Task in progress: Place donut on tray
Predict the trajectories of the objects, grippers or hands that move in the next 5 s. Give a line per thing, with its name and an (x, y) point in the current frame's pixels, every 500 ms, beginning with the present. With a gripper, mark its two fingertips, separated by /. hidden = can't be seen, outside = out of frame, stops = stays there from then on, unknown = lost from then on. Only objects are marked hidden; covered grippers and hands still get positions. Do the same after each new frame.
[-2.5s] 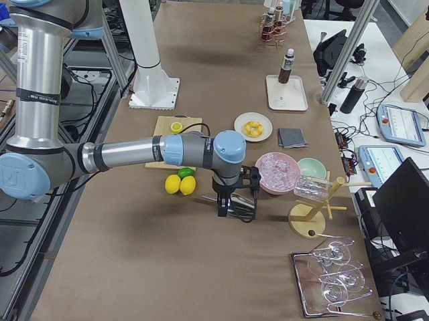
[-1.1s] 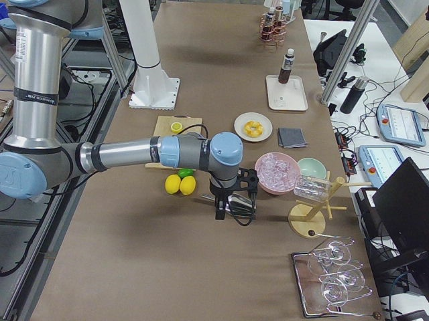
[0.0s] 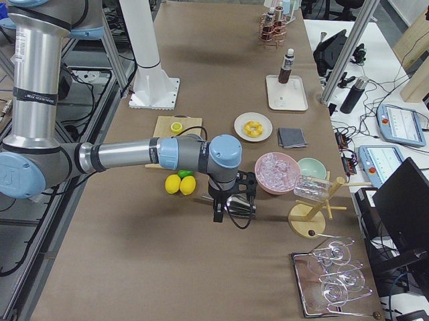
yellow glazed donut: (253, 128) (253, 128) (253, 128) hidden hidden hidden hidden (253, 128) (254, 128) (257, 124) (269, 108)
round white plate: (253, 127) (253, 127) (253, 127) (253, 127) (253, 127) (253, 127) (253, 127) (253, 127) (254, 127) (258, 123) (269, 106)
black robot gripper: (218, 221)/(219, 215) (217, 223)/(218, 216) (221, 215)/(222, 208) (230, 192)/(231, 186) (239, 169)/(241, 164) (244, 155)/(246, 151) (244, 150)/(246, 146) (244, 145)/(246, 141) (245, 142)/(247, 138) (248, 135)/(250, 131) (257, 116)/(259, 113)

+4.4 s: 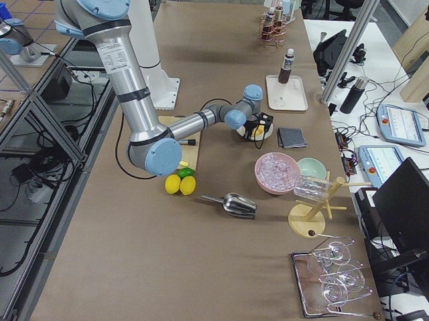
yellow glazed donut: (255, 128) (266, 112) (276, 98) (281, 95) (286, 92) stops
round white plate: (255, 127) (266, 111) (277, 96) (281, 93) (286, 91) stops
black robot gripper: (246, 139)/(248, 136) (255, 120)/(257, 117) (263, 104)/(265, 101) (268, 100)/(270, 97) (273, 96)/(274, 93) (274, 96)/(276, 93) (272, 104)/(273, 100) (267, 119)/(268, 115) (261, 134)/(263, 130) (251, 159)/(253, 154) (236, 192)/(237, 186)

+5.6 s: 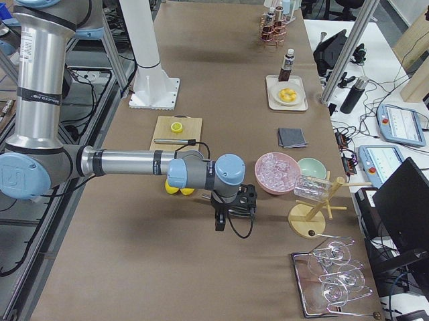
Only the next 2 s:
black robot gripper: (219, 231)/(220, 223) (217, 246)/(217, 239) (216, 252)/(217, 245) stops

